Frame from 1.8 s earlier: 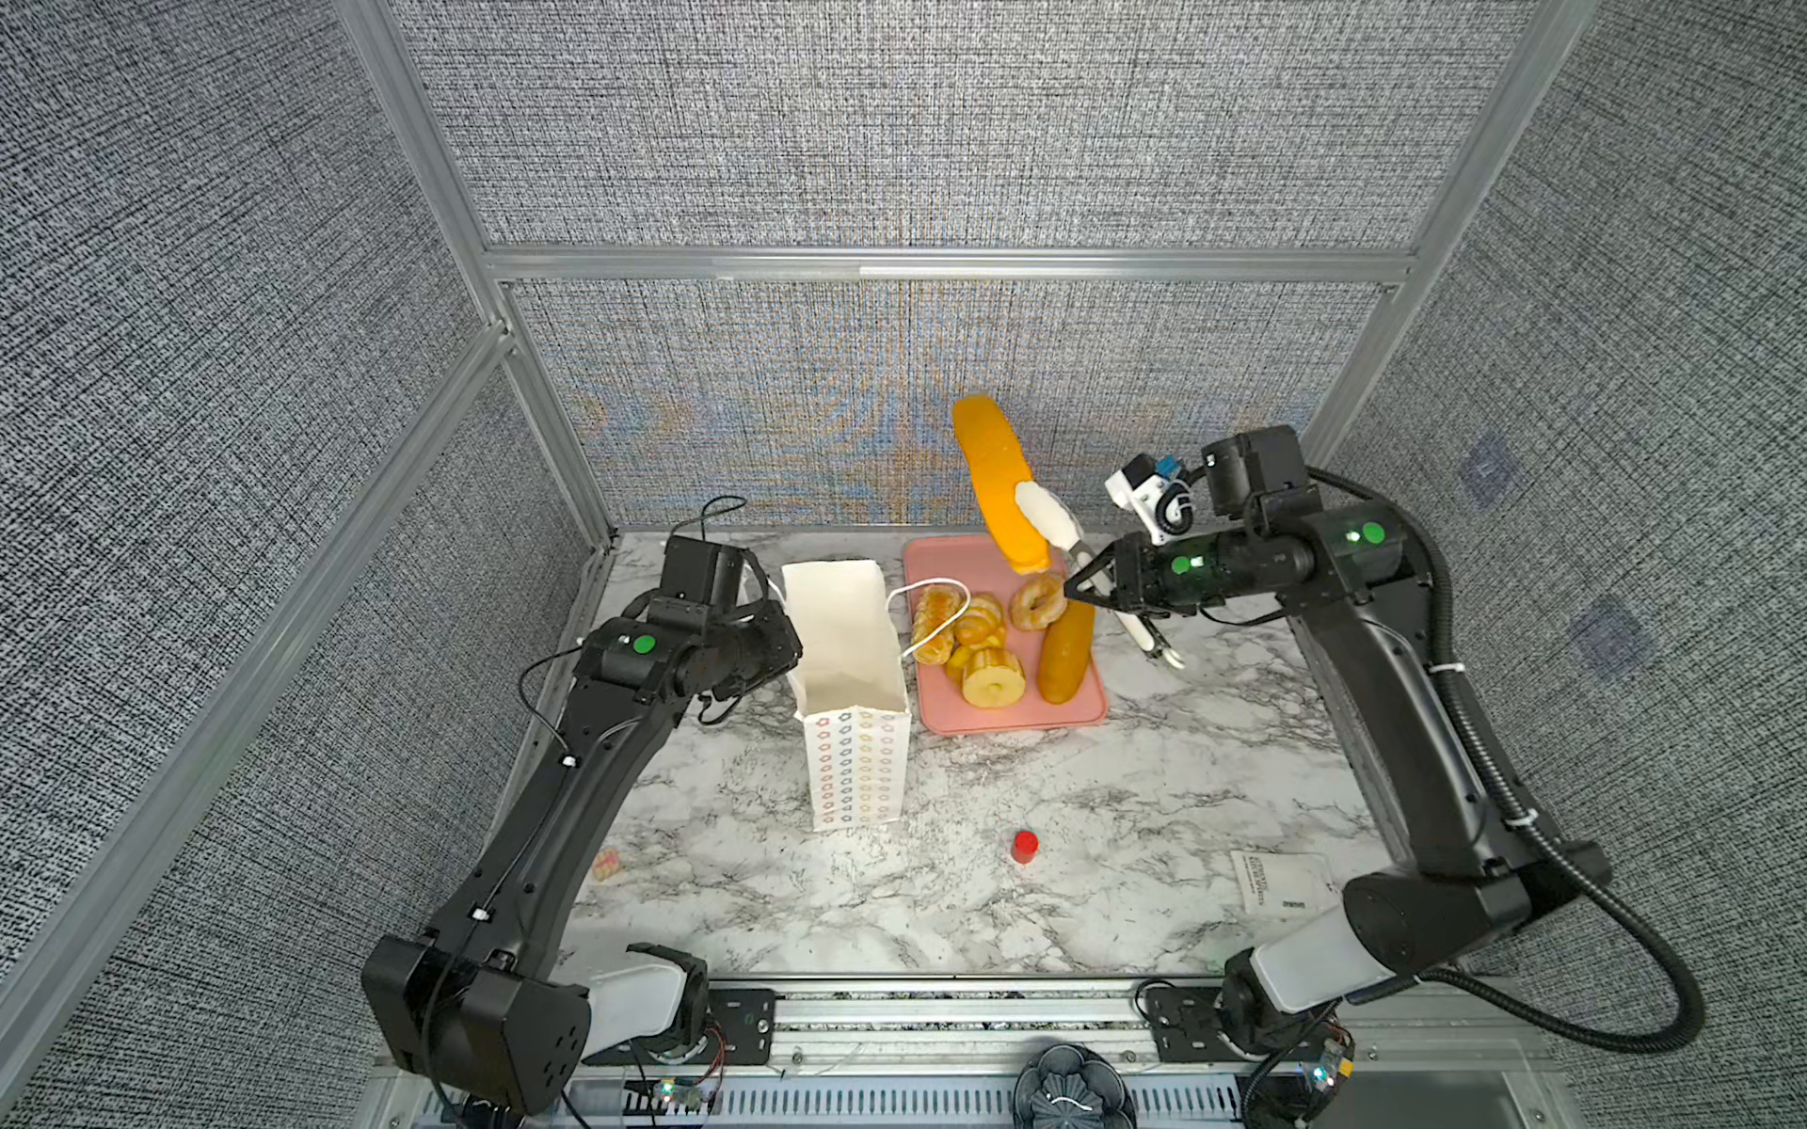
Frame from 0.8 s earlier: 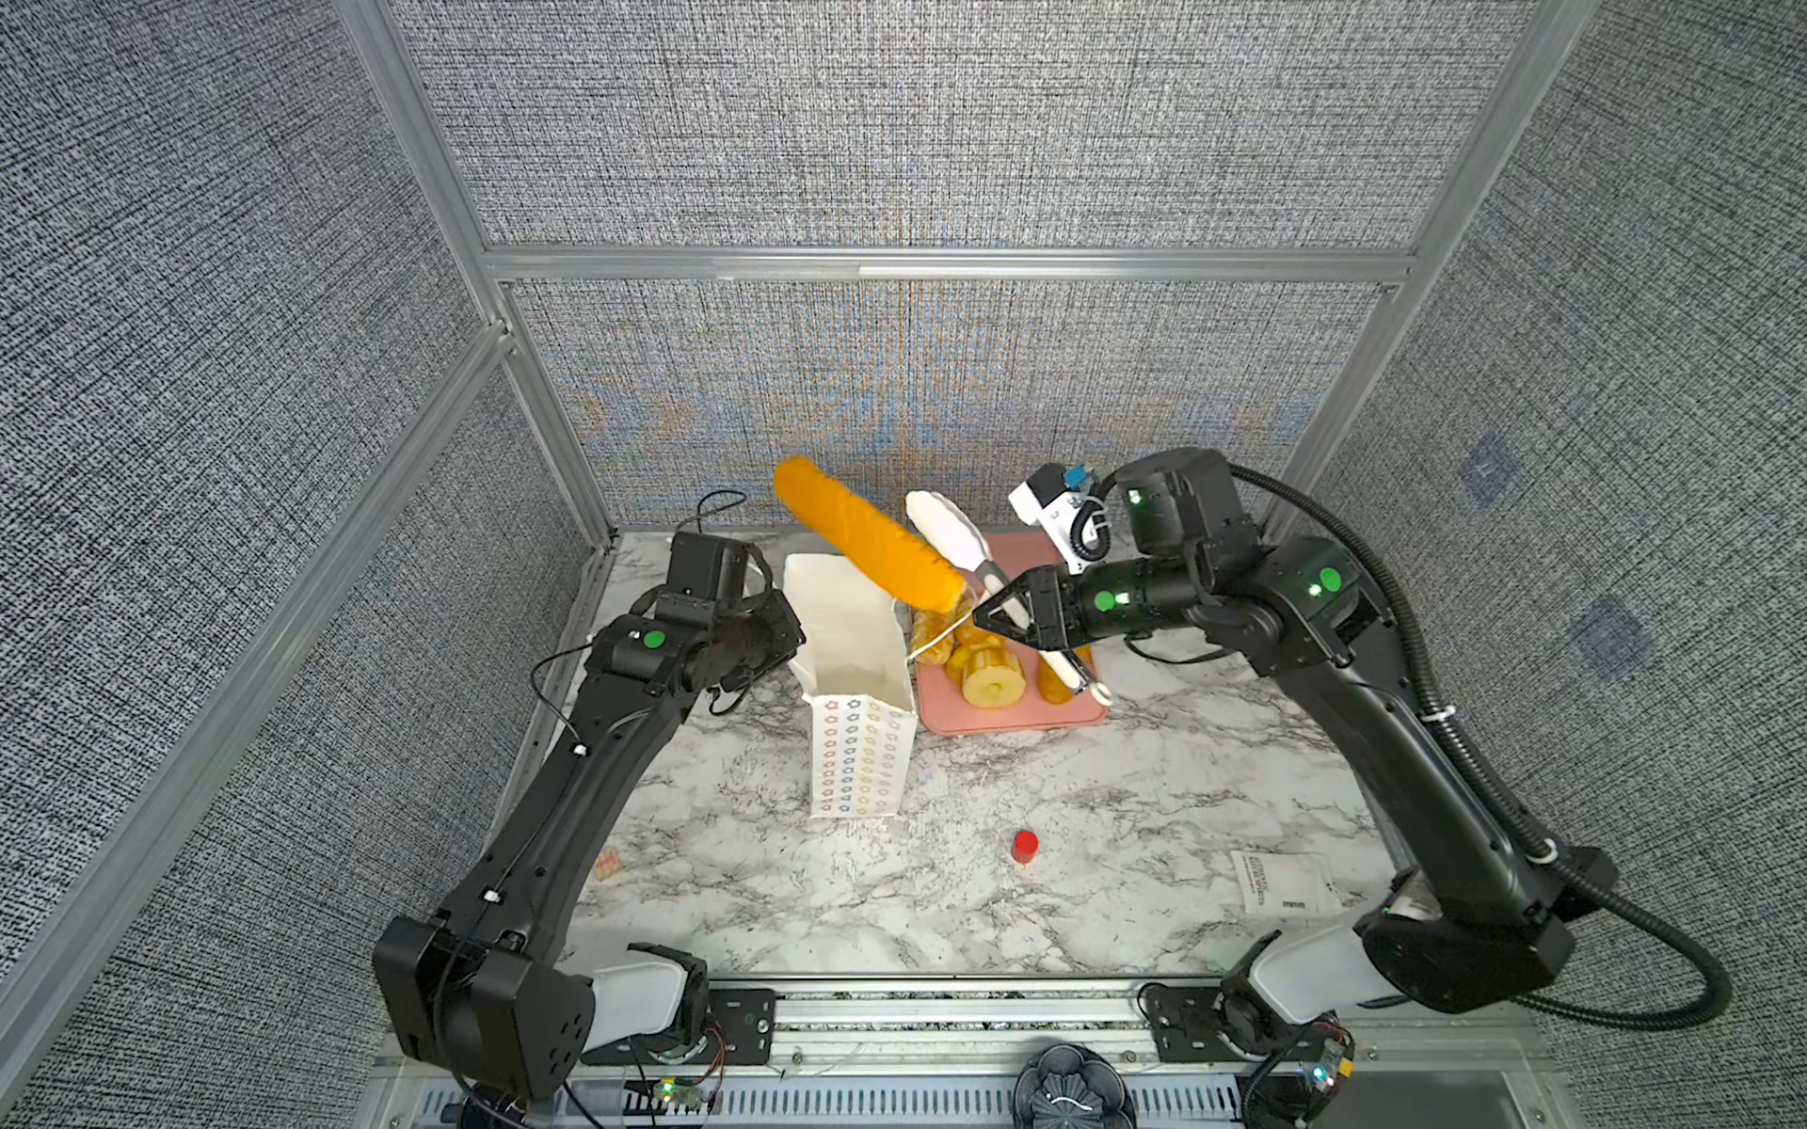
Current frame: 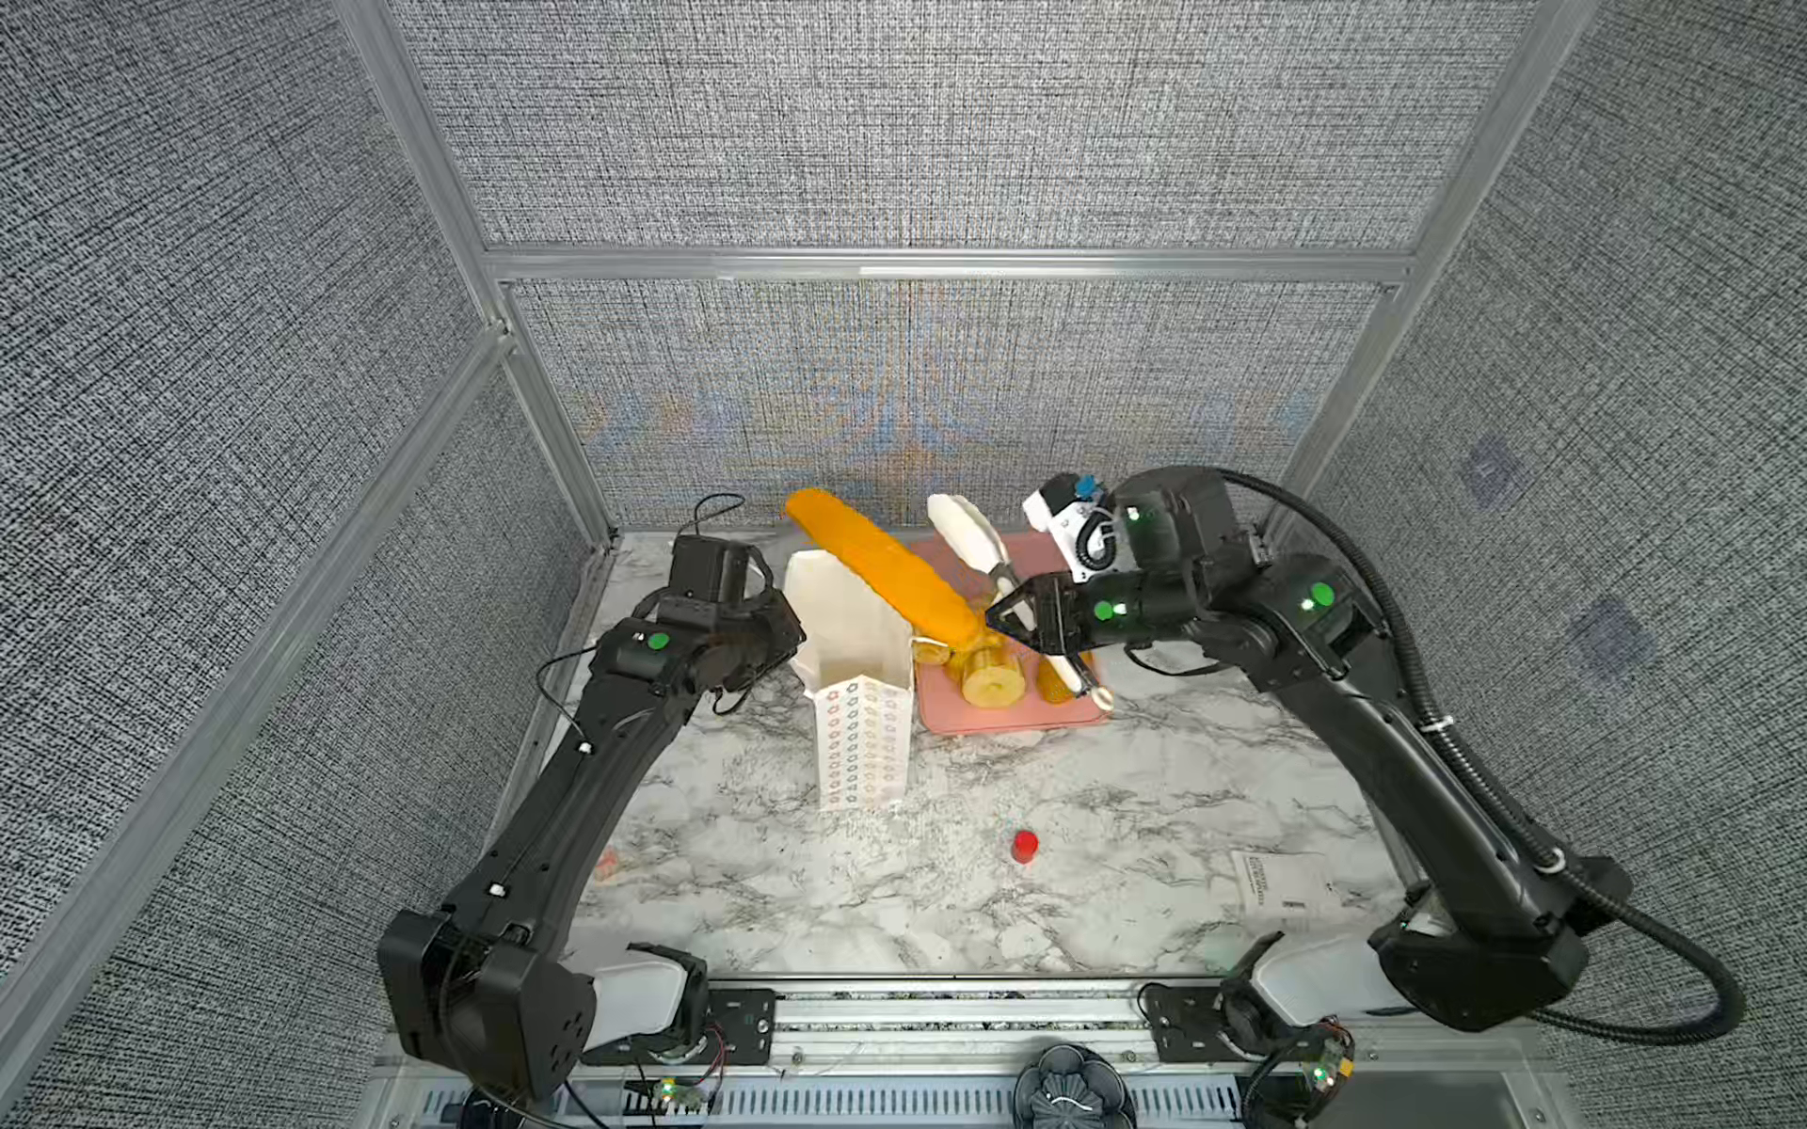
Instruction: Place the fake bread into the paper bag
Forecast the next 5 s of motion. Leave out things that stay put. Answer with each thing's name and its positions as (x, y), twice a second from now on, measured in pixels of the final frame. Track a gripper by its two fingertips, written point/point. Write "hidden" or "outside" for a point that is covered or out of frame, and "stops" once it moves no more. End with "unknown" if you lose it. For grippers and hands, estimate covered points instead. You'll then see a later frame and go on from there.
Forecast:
long baguette: (887, 567) (887, 567) (887, 567) (887, 567) (887, 567) (887, 565) (894, 547) (900, 529) (907, 536) (918, 576) (916, 613)
white tongs: (1016, 598) (1026, 607) (1036, 623) (1039, 640) (1032, 652) (1023, 653) (1032, 640) (1041, 627) (1065, 646) (1085, 687) (1088, 712)
robot's right gripper: (987, 617)/(1004, 614) (1019, 600)/(1042, 600) (1020, 655)/(1045, 663) (1016, 664)/(1042, 675) (1012, 684)/(1034, 696) (999, 680)/(1017, 694) (998, 688)/(1009, 696) (1011, 652)/(1018, 657) (1034, 651)/(1042, 653) (1062, 714)/(1072, 714) (1061, 742)/(1074, 740)

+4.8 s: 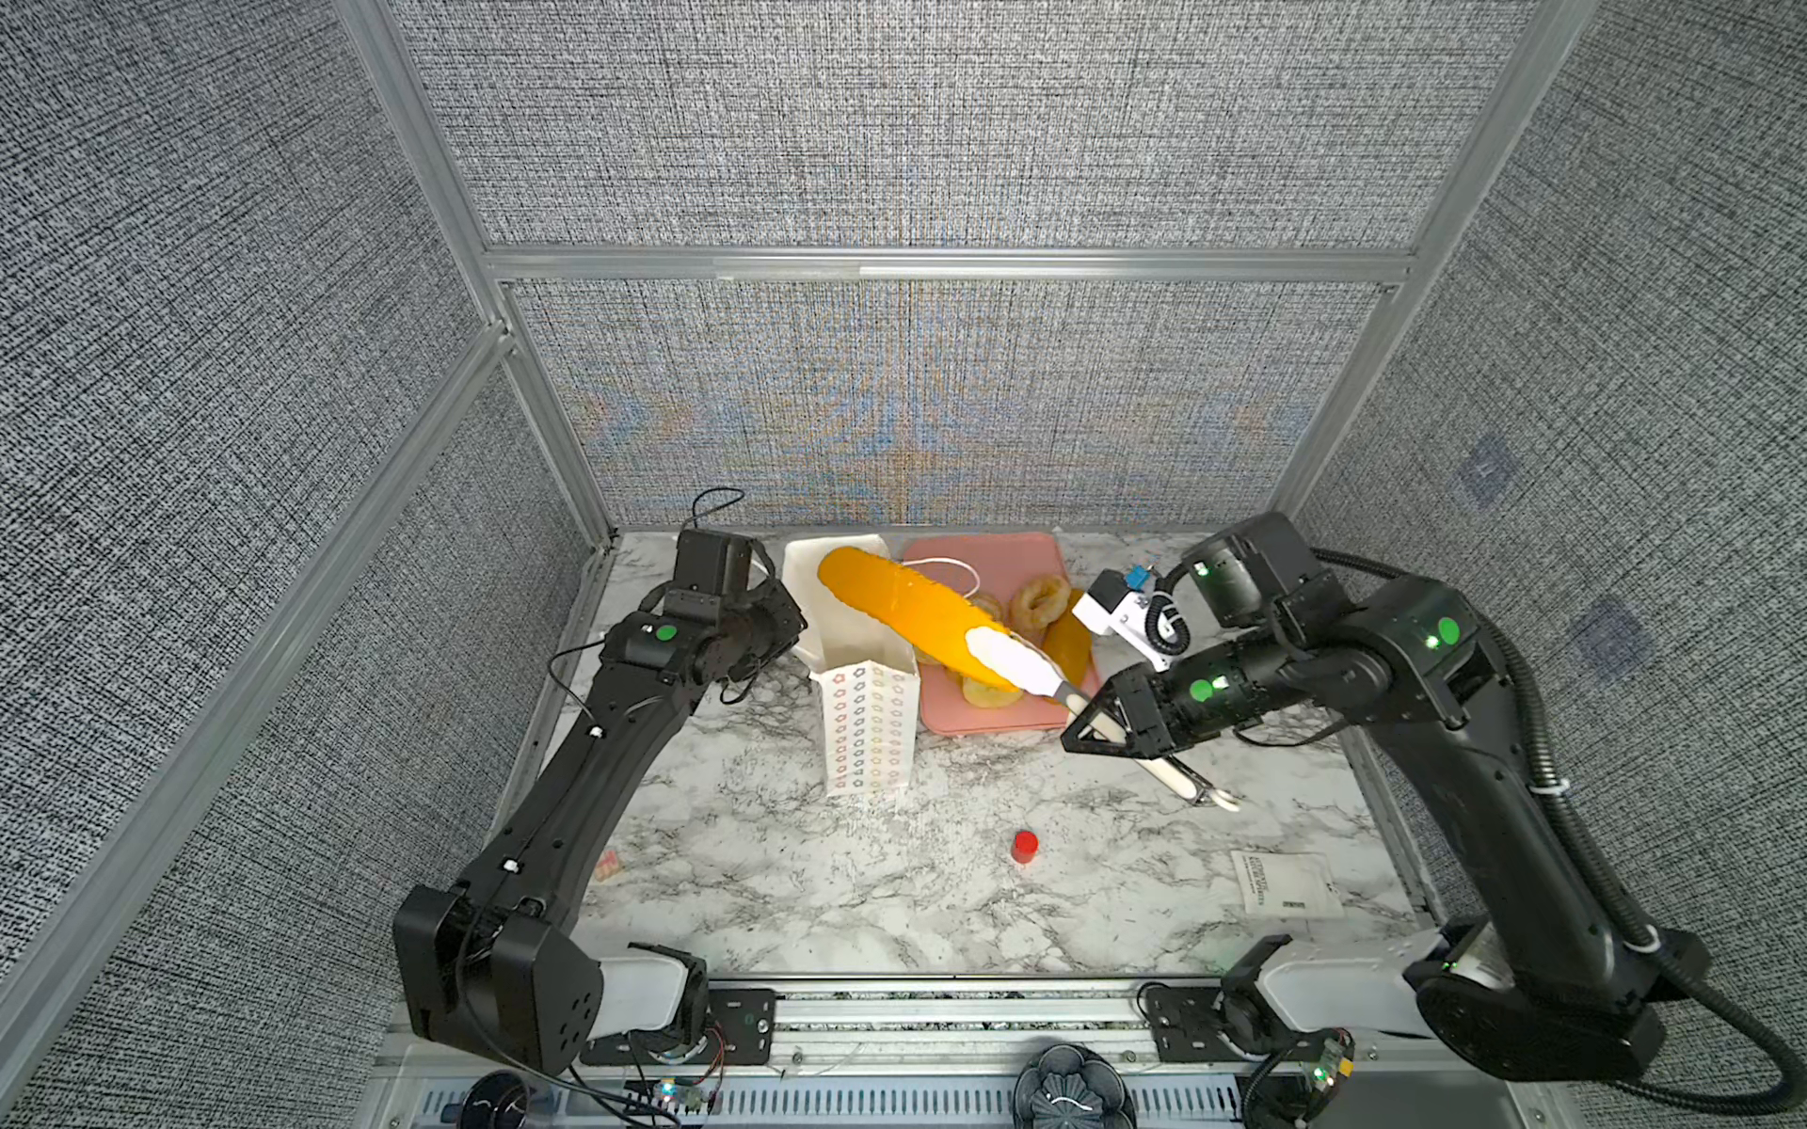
long baguette: (918, 615) (914, 608) (910, 600) (906, 593) (910, 608) (893, 650) (872, 697) stops
white tongs: (1093, 717) (1080, 702) (1066, 687) (1053, 672) (1054, 680) (1035, 676) (1051, 653) (1115, 618) (1150, 653) (1140, 660) (1124, 660)
robot's left gripper: (794, 623)/(795, 622) (797, 622)/(798, 621) (801, 622)/(803, 621) (802, 620)/(803, 619) (803, 614)/(804, 613) (812, 625)/(813, 624) (816, 632)/(817, 632) (796, 636)/(826, 617) (783, 642)/(815, 624) (771, 662)/(804, 644) (772, 665)/(805, 646)
robot's right gripper: (1065, 741)/(1077, 739) (1039, 720)/(1054, 717) (1003, 675)/(1020, 673) (1029, 700)/(1045, 697) (1030, 712)/(1047, 709) (1010, 708)/(1037, 704) (1002, 688)/(1030, 684) (1089, 636)/(1118, 644) (1133, 675)/(1165, 688) (1118, 681)/(1151, 693) (1105, 679)/(1135, 689)

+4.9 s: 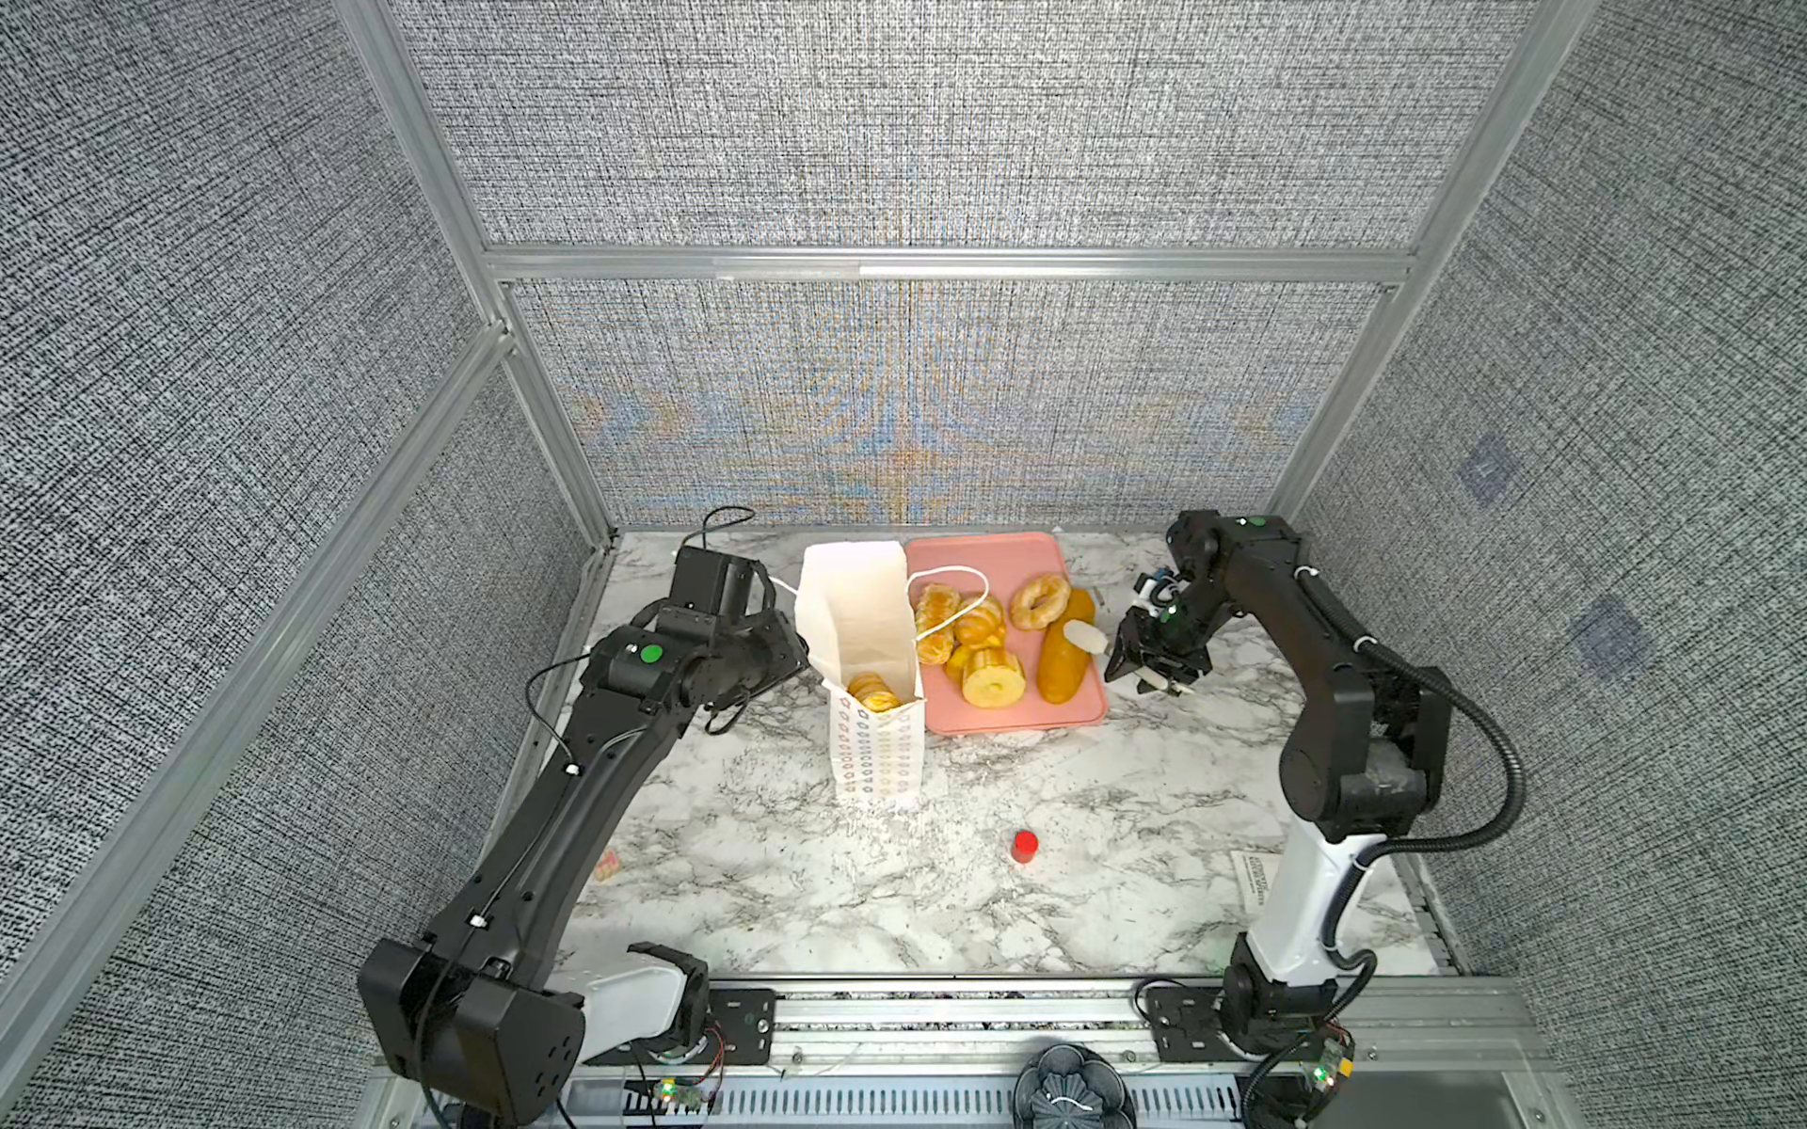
oval bread loaf: (1065, 646) (1065, 645) (1065, 641) (1080, 635) (1094, 603) (1089, 555) (1064, 512) (1022, 484) (954, 493) (889, 550) (881, 589)
white tongs: (1126, 660) (1114, 660) (1113, 658) (1126, 655) (1145, 634) (1146, 603) (1130, 575) (1098, 561) (1039, 574) (982, 617) (970, 648)
robot's left gripper: (772, 666)/(805, 647) (775, 661)/(808, 642) (776, 651)/(809, 632) (780, 639)/(813, 621) (797, 629)/(813, 620) (811, 619)/(812, 618) stops
robot's right gripper: (1108, 679)/(1137, 690) (1093, 679)/(1122, 688) (1094, 679)/(1116, 686) (1110, 678)/(1131, 684) (1128, 657)/(1149, 663) (1128, 622)/(1148, 630) (1105, 593)/(1124, 600) (1077, 574)/(1096, 578) (1013, 591)/(1031, 590) (960, 639)/(980, 633) (954, 671)/(976, 663)

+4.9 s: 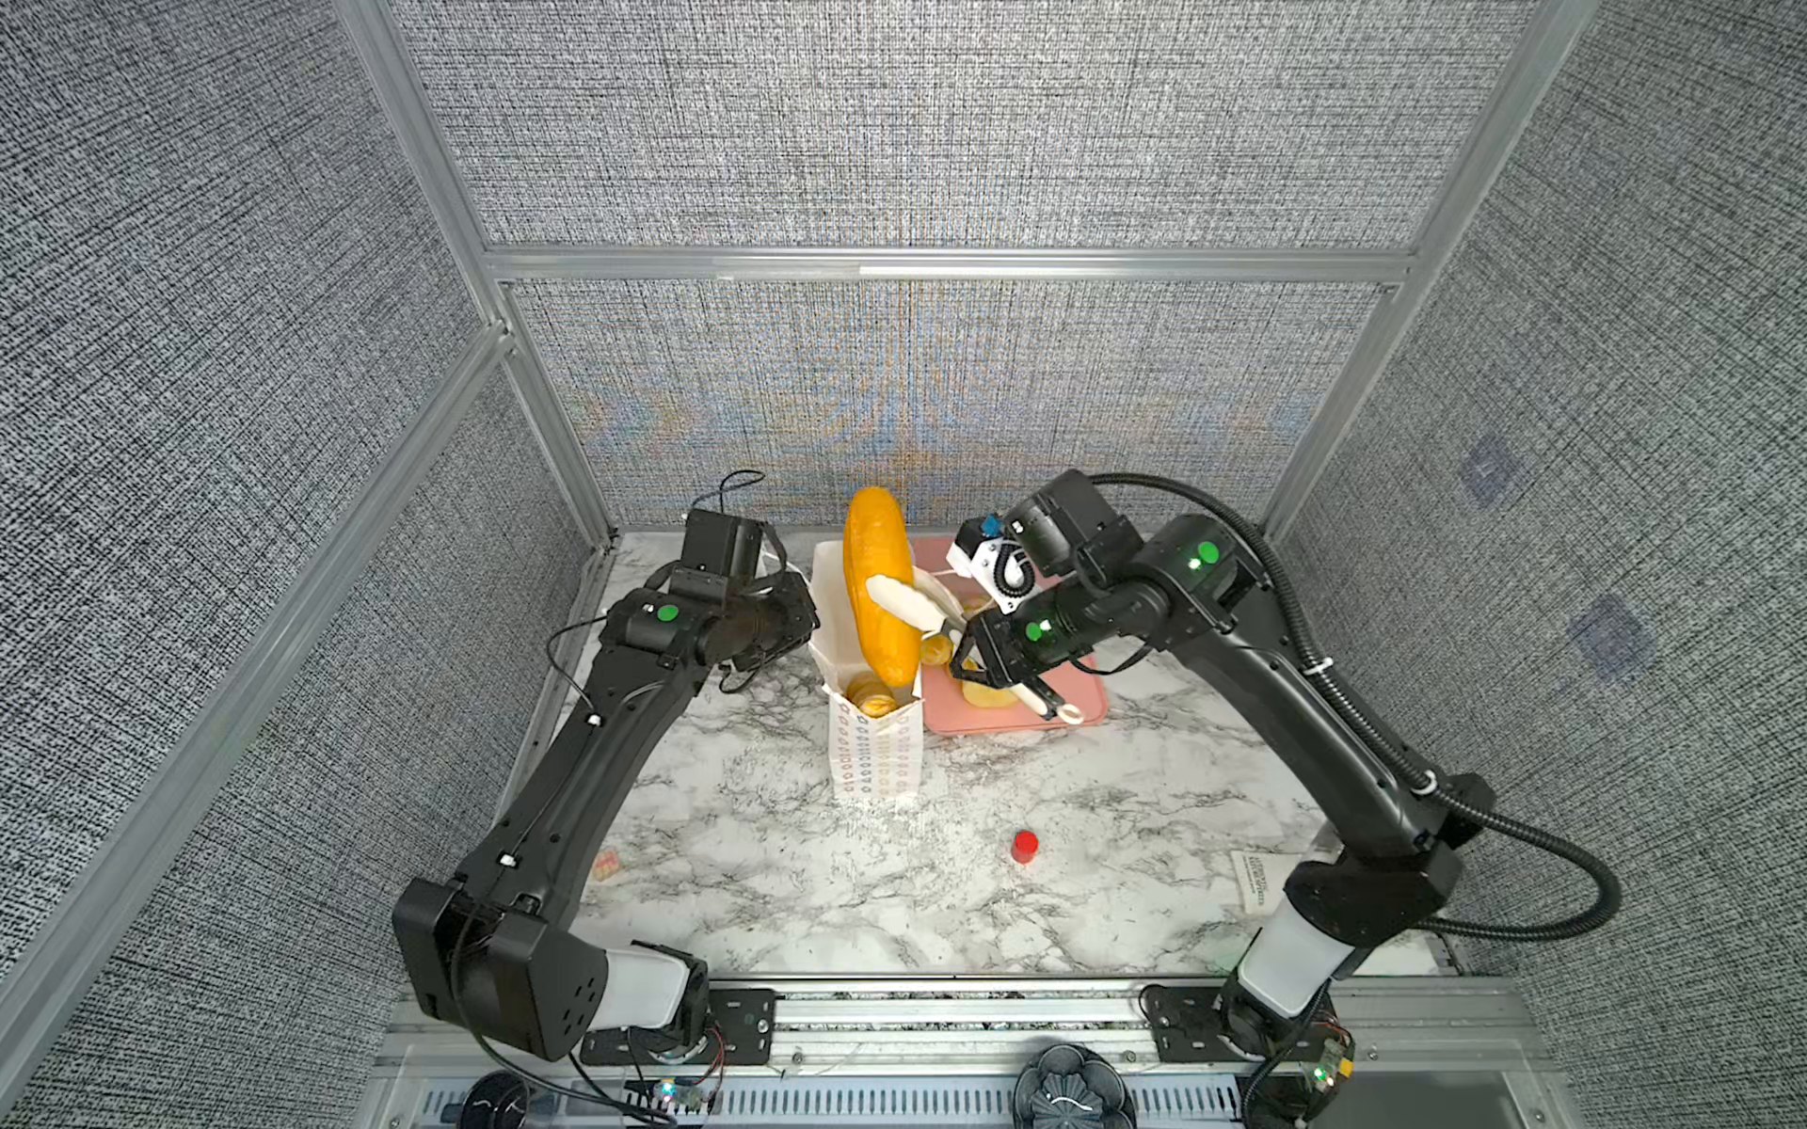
oval bread loaf: (881, 587) (880, 604) (872, 660) (872, 675) (867, 675) stops
white tongs: (971, 646) (968, 651) (968, 646) (974, 627) (1033, 590) (1068, 616) (1069, 628) (1050, 627) (1031, 623) (1017, 623) (1014, 627)
robot's left gripper: (812, 620)/(813, 620) (813, 618)/(814, 618) (812, 618)/(813, 617) (812, 618)/(812, 617) (805, 620)/(806, 619) (789, 623)/(821, 604) (783, 636)/(816, 618) stops
robot's right gripper: (954, 670)/(976, 661) (951, 675)/(976, 665) (946, 672)/(982, 658) (951, 651)/(987, 638) (1010, 611)/(1044, 606) (1064, 635)/(1097, 642) (1045, 654)/(1077, 666) (1032, 653)/(1067, 669) (1008, 639)/(1041, 656) (997, 644)/(1029, 659) (994, 644)/(1022, 657)

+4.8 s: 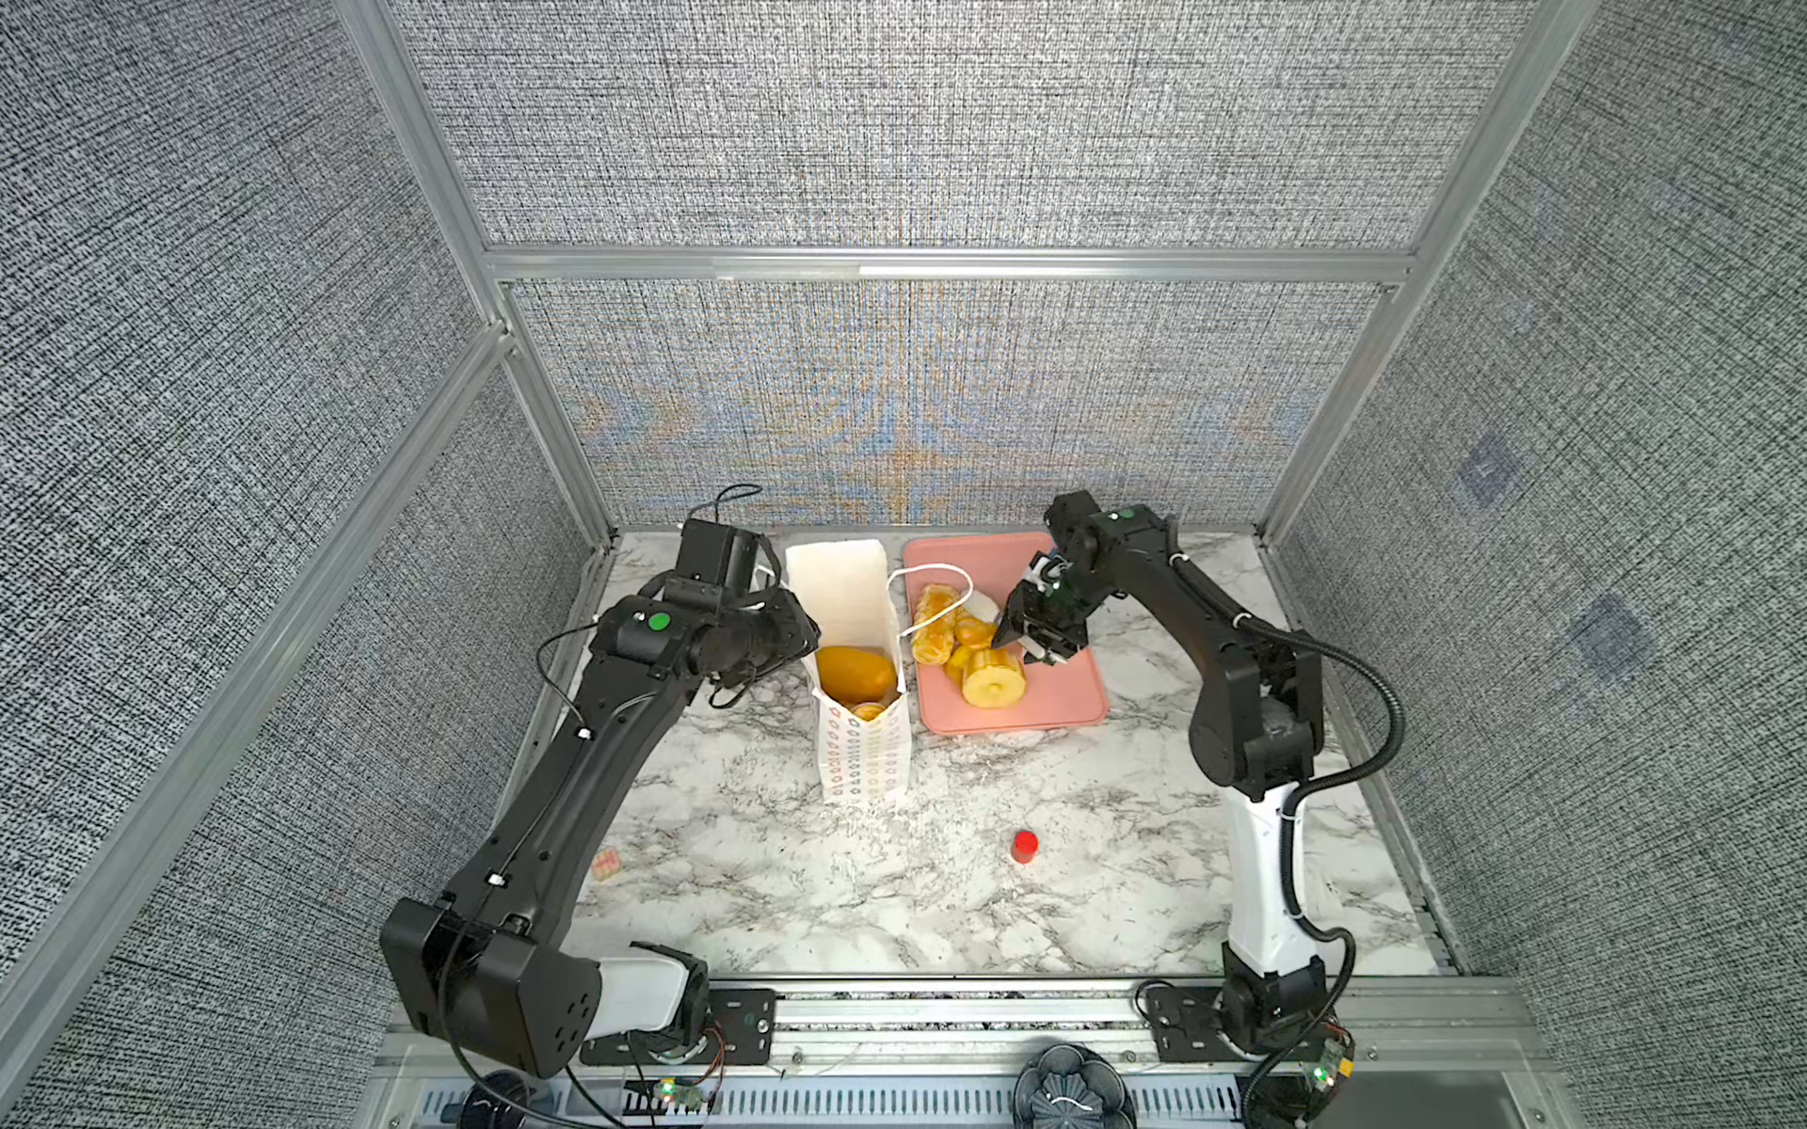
striped croissant: (971, 632) (971, 632) (978, 628) (990, 619) (1002, 607) (1014, 577) (1023, 524) (974, 529) (909, 548) (870, 584) (859, 628)
white tongs: (1014, 627) (1014, 627) (1021, 622) (1032, 616) (1047, 610) (1066, 597) (1086, 572) (1048, 582) (996, 599) (959, 629) (944, 648)
robot's right gripper: (995, 646)/(1024, 659) (994, 647)/(1020, 658) (1000, 644)/(1022, 653) (1017, 636)/(1037, 645) (1030, 633)/(1051, 641) (1052, 615)/(1073, 621) (1068, 587)/(1091, 590) (1036, 587)/(1060, 584) (975, 617)/(999, 606) (940, 657)/(963, 644) (927, 676)/(954, 660)

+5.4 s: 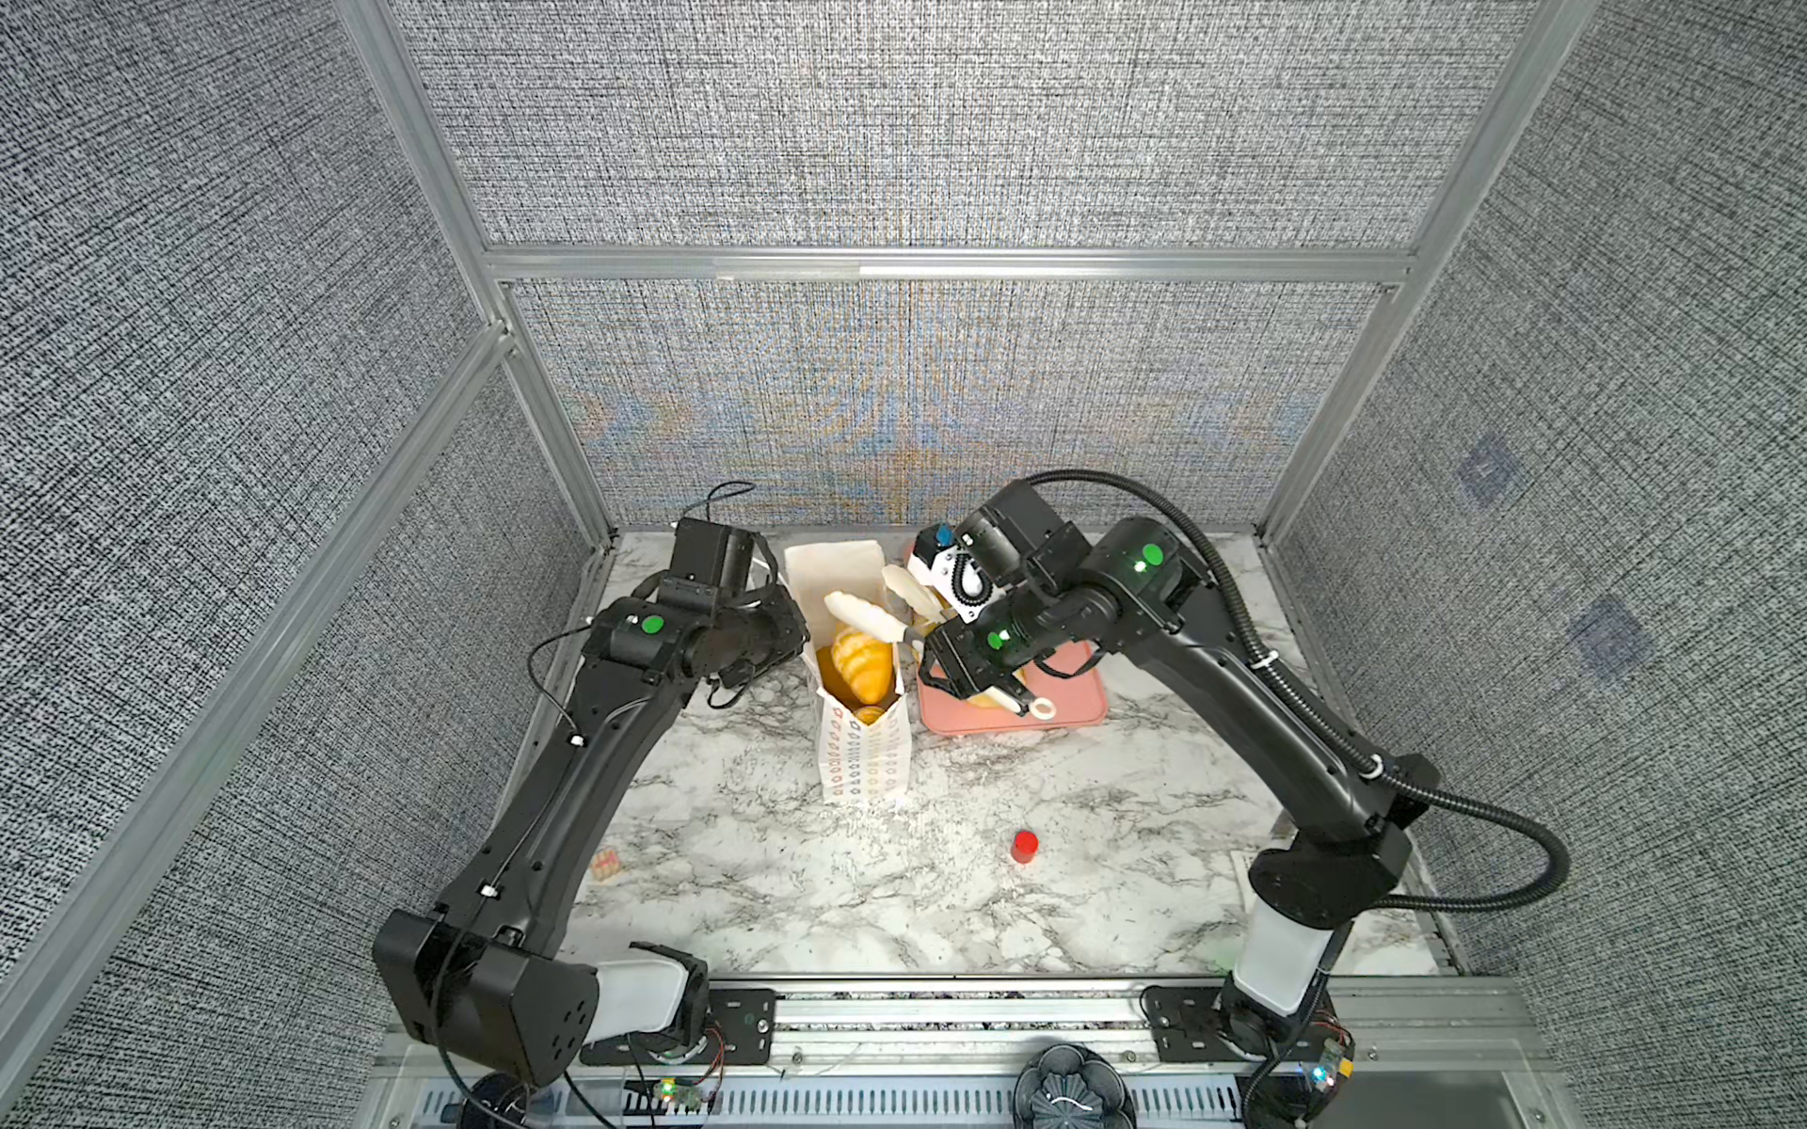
white tongs: (940, 646) (943, 641) (988, 614) (1046, 621) (1059, 673) (1036, 690) (1020, 695) (1006, 697) (1006, 698) (1017, 702) (1031, 700)
robot's right gripper: (923, 676)/(958, 656) (925, 672)/(961, 651) (955, 635)/(991, 618) (1044, 629)/(1083, 624) (1044, 710)/(1081, 715) (1021, 717)/(1068, 727) (1004, 720)/(1052, 732) (990, 722)/(1037, 733) (988, 723)/(1033, 734) (1000, 726)/(1035, 734) (1014, 719)/(1046, 727)

